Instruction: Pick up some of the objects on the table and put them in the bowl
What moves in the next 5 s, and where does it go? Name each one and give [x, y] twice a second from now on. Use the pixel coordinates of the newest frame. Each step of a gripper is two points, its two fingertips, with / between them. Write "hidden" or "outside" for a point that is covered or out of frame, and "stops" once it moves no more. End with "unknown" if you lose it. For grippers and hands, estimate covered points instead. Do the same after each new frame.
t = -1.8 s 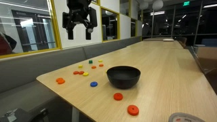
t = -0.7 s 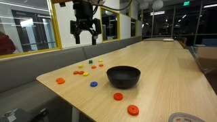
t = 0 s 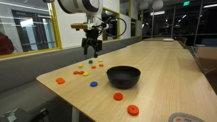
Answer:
gripper: [96, 58]/[86, 55] [95, 61]/[88, 57] [95, 64]/[91, 60] [100, 65]/[96, 62] [99, 64]/[95, 61] [98, 67]/[93, 64] [96, 67]/[91, 65] [94, 68]/[90, 65] [96, 68]/[92, 65] stops

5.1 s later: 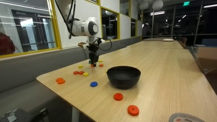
orange disc: [93, 65] [98, 58] [102, 61] [112, 63] hidden hidden hidden hidden hidden hidden hidden
gripper: [95, 67]/[93, 65] [99, 59]/[98, 57] [104, 62]/[103, 61] [115, 65]/[115, 63] [118, 68]/[118, 65] [116, 61]/[115, 58] [110, 52]/[106, 50] [108, 56]/[102, 54] [108, 59]/[101, 57] [105, 61]/[98, 58] [103, 65]/[96, 63]

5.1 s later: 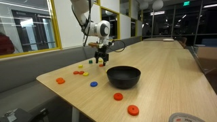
orange disc: [101, 65] [101, 65] [101, 65] [101, 65] [102, 65] [104, 64] [106, 56] [106, 57] [110, 62] hidden hidden
gripper: [104, 66]/[97, 63] [109, 67]/[102, 65] [106, 67]/[99, 65] [105, 67]/[98, 65] [105, 67]/[101, 66] [106, 65]/[103, 65] [108, 56]/[105, 56] [106, 58]/[105, 57] [112, 64]/[111, 62] [118, 67]/[118, 65] [114, 67]/[112, 63]

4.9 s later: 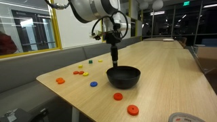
yellow disc: [108, 72] [108, 72] [108, 72] [108, 72] [108, 72] [108, 72] [108, 72] [108, 72] [108, 72] [108, 70] [110, 62]
gripper: [116, 68]/[115, 64] [106, 61]/[103, 58] [105, 62]/[101, 58] [110, 66]/[105, 62] [112, 68]/[107, 64] [113, 70]/[107, 66] [110, 71]/[105, 67] [111, 74]/[105, 70] [110, 74]/[107, 71] [110, 72]/[107, 70] [111, 63]/[109, 62]

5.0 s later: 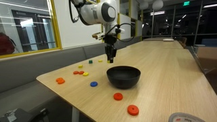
yellow disc: [110, 62] [109, 64] [109, 67] [115, 74] hidden hidden hidden hidden hidden hidden hidden
gripper: [111, 63]/[109, 62] [112, 64]/[110, 63] [111, 68]/[110, 67] [115, 70]/[115, 68] [112, 65]/[109, 63] [95, 57]/[89, 56] [89, 65]/[83, 63] [89, 70]/[85, 67] [84, 74]/[84, 70] [80, 74]/[84, 69] [81, 77]/[88, 71]

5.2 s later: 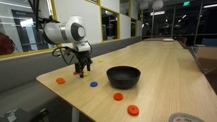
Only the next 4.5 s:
yellow disc: [86, 74] [86, 74] [86, 74] [85, 74] [89, 71] [98, 67] [111, 64] [121, 65] hidden hidden
gripper: [82, 77]/[88, 71] [82, 78]/[88, 72] [82, 78]/[88, 72] [84, 77]/[87, 74] [87, 75]/[89, 72] [97, 69]/[99, 67] [111, 66]/[112, 63] [123, 67]/[125, 64] [123, 72]/[126, 67] [121, 76]/[125, 68]

